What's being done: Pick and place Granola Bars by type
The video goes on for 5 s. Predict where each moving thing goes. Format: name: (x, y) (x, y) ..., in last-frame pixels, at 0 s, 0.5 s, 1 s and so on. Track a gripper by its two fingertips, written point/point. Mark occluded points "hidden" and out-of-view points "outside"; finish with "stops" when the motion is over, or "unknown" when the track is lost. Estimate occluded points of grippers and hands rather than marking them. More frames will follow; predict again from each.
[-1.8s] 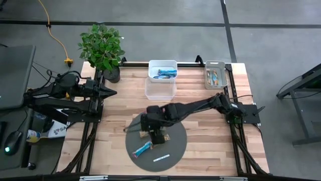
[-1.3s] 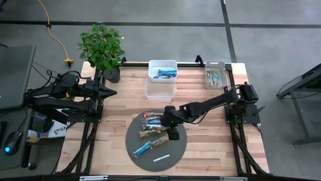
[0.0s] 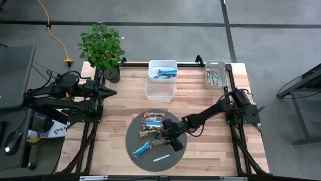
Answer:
green and gold granola bar: (160, 141) (158, 140) (155, 139) (157, 115) (162, 89) hidden hidden hidden hidden hidden hidden
robot's right gripper: (164, 144)/(162, 137) (165, 142)/(163, 137) (161, 142)/(161, 139) (161, 117)/(161, 115) (169, 95)/(170, 93) (187, 65)/(190, 63) (207, 70)/(209, 69) (216, 77)/(218, 76) (214, 78)/(216, 78) (211, 80)/(213, 80) (212, 81)/(214, 81)

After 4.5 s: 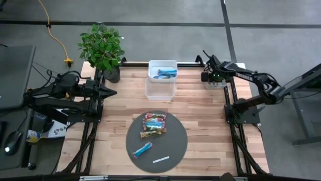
robot's right gripper: (211, 80)/(213, 80) (212, 81)/(214, 81) (211, 78)/(218, 78) (214, 61)/(222, 60) (203, 49)/(211, 46) (178, 59)/(182, 51) (163, 81)/(163, 72) (159, 94)/(159, 86) (161, 100)/(161, 92) (162, 103)/(161, 95) (160, 98)/(161, 90)

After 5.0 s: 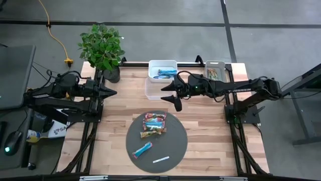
robot's right gripper: (160, 98)/(161, 90) (160, 96)/(162, 89) (161, 101)/(162, 96) (152, 106)/(153, 99) (147, 111)/(148, 105) (148, 113)/(150, 108) (149, 113)/(150, 108) (150, 122)/(150, 115) (145, 137)/(142, 130) (154, 151)/(149, 145) (151, 151)/(147, 145)

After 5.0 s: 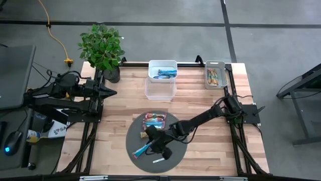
blue granola bar: (142, 150) (142, 150) (142, 150) (142, 149) (142, 149) (142, 149) (139, 146) (138, 138) (142, 115) (147, 96) (154, 87)
robot's right gripper: (150, 151)/(146, 145) (147, 149)/(144, 143) (148, 149)/(145, 143) (148, 146)/(145, 141) (149, 146)/(146, 142) (148, 145)/(147, 143) (146, 144)/(145, 144) (146, 138)/(146, 137) (147, 119)/(147, 118) (155, 91)/(155, 91) (163, 84)/(163, 84)

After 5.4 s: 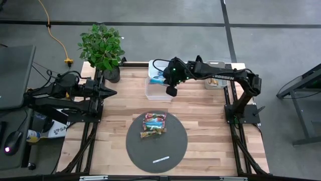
blue granola bar: (159, 81) (158, 86) (160, 88) (161, 90) (162, 91) stops
robot's right gripper: (164, 82)/(164, 82) (162, 87)/(162, 87) (163, 87)/(163, 87) (164, 89)/(164, 88) (164, 89)/(164, 86) (161, 92)/(161, 87) (155, 104)/(154, 98) (153, 123)/(151, 116) (145, 128)/(144, 120) (137, 129)/(136, 122) (146, 135)/(145, 128)

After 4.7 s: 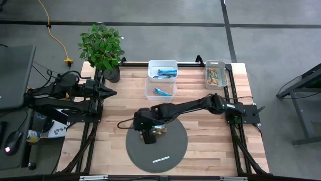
green and gold granola bar: (150, 133) hidden hidden hidden hidden hidden hidden (132, 130) (150, 99) (191, 63) (207, 66)
robot's right gripper: (141, 134)/(139, 127) (147, 137)/(146, 131) (150, 137)/(148, 130) (150, 137)/(149, 131) (150, 136)/(149, 132) (150, 137)/(150, 135) (139, 138)/(139, 137) (130, 137)/(130, 135) (148, 102)/(148, 100) (190, 62)/(191, 61) (205, 58)/(206, 57)

